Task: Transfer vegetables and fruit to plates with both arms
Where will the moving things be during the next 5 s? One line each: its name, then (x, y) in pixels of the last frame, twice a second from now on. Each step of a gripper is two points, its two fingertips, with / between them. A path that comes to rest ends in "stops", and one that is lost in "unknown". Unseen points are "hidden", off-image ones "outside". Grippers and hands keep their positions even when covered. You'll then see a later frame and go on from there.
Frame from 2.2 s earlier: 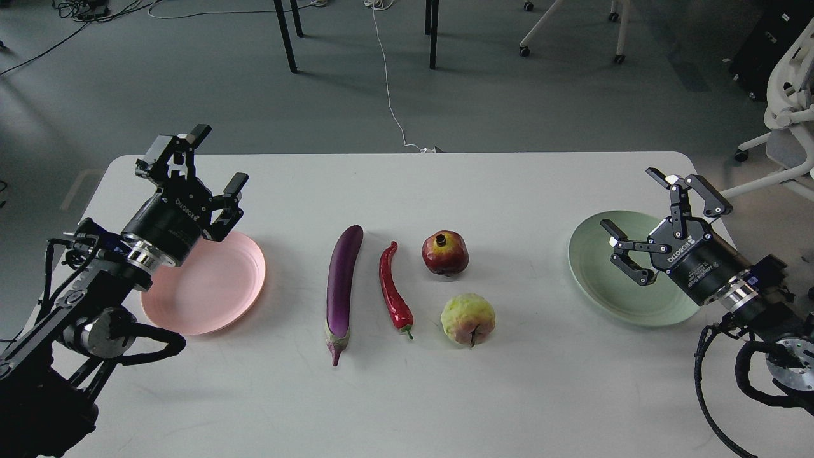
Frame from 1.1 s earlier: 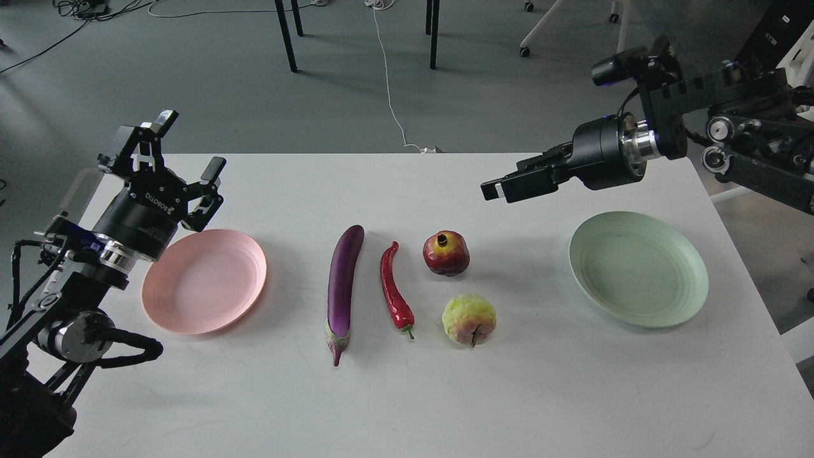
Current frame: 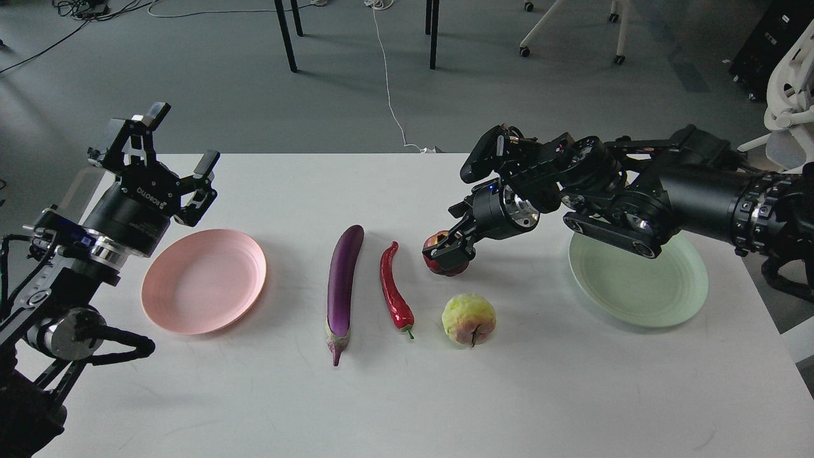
red pomegranate: (445, 253) (445, 253) (447, 253) (475, 238) (528, 210) (580, 182) (636, 205) (659, 234) (669, 249) (673, 254) hidden
robot's left gripper: (169, 107)/(218, 152) (156, 101)/(207, 146) (149, 94)/(203, 139) (140, 87)/(195, 133) (133, 82)/(190, 129) (128, 77)/(186, 124) (143, 82)/(200, 129) (139, 79)/(197, 126) (137, 78)/(195, 125) (138, 82)/(196, 129) (138, 88)/(195, 134)
robot's right gripper: (428, 256)/(452, 218) (415, 264)/(440, 227) (415, 268)/(440, 231) (424, 272)/(448, 236) (432, 265)/(443, 248) (519, 194)/(533, 177) (625, 220)/(645, 206) (629, 235)/(665, 211) (604, 226)/(639, 201) (504, 286)/(528, 251) (463, 335)/(480, 293)

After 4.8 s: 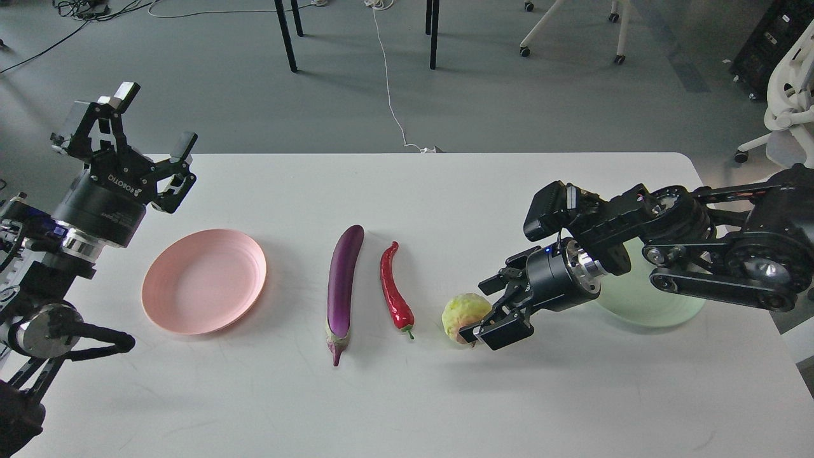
yellow-green round fruit: (468, 319) (468, 319) (468, 319) (468, 318) (505, 265) (596, 238) (640, 272) (650, 289) (645, 291) stops
robot's left gripper: (138, 87)/(195, 133) (138, 88)/(195, 134) (136, 87)/(193, 133) (133, 85)/(191, 132) (132, 85)/(190, 131) (139, 88)/(197, 134) (143, 90)/(200, 135) (141, 89)/(198, 135) (169, 90)/(218, 138) (353, 201)/(331, 206) (371, 241)/(338, 217)
robot's right gripper: (467, 336)/(486, 294) (462, 333)/(479, 291) (453, 332)/(470, 289) (455, 338)/(468, 301) (473, 297)/(481, 277) (592, 239)/(605, 219) (632, 289)/(660, 254) (608, 229)/(642, 201) (644, 72)/(621, 129) (701, 122)/(647, 170) (712, 113)/(655, 161)

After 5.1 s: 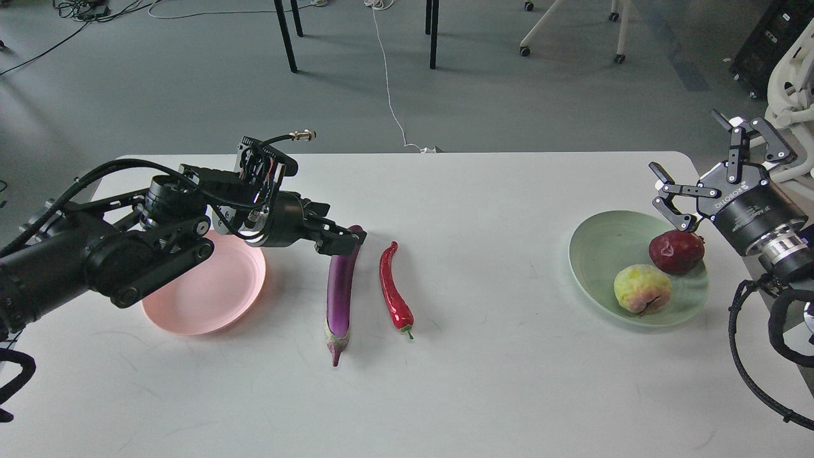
long purple eggplant: (341, 291) (341, 291) (341, 291) (338, 290) (334, 272) (307, 237) (224, 241) (189, 275) (176, 284) (171, 289) (169, 290)
robot's left gripper: (365, 241)/(330, 218) (353, 263)/(316, 245) (357, 275)/(321, 258) (350, 275)/(345, 273) (348, 265)/(345, 264) (327, 203)/(322, 203) (223, 224)/(218, 224) (207, 253)/(197, 253) (214, 259)/(174, 252) (271, 199)/(230, 190) (401, 233)/(361, 217)

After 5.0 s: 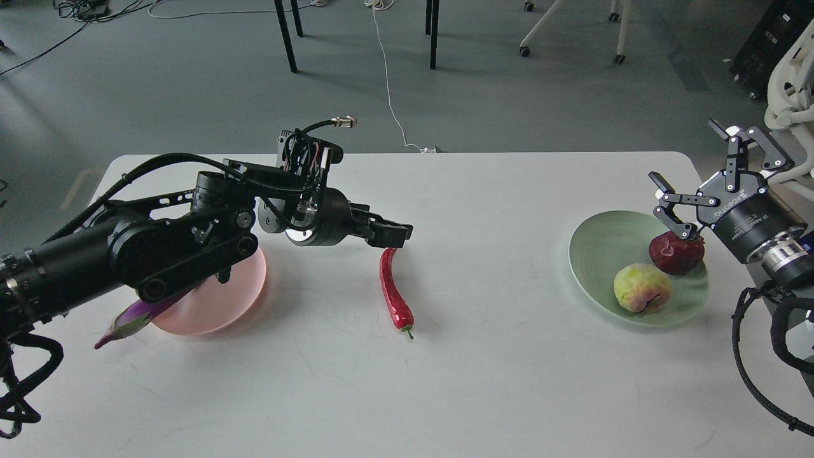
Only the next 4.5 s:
red chili pepper: (394, 291) (394, 291) (394, 291) (394, 291) (356, 286) (304, 281) (256, 275) (238, 277) (222, 280) (218, 281)
robot's left gripper: (403, 234)/(363, 218) (410, 272)/(369, 259) (401, 280)/(360, 270) (399, 287)/(378, 282) (387, 285)/(381, 283) (370, 224)/(364, 222) (273, 264)/(266, 261) (254, 266)/(227, 252) (283, 200)/(239, 186) (288, 60)/(295, 113)
robot's right gripper: (709, 122)/(654, 170) (711, 122)/(656, 171) (710, 123)/(656, 171) (711, 122)/(656, 170) (711, 122)/(656, 171) (710, 123)/(656, 171) (705, 125)/(651, 173) (705, 125)/(652, 173) (708, 120)/(653, 168) (683, 107)/(630, 155)

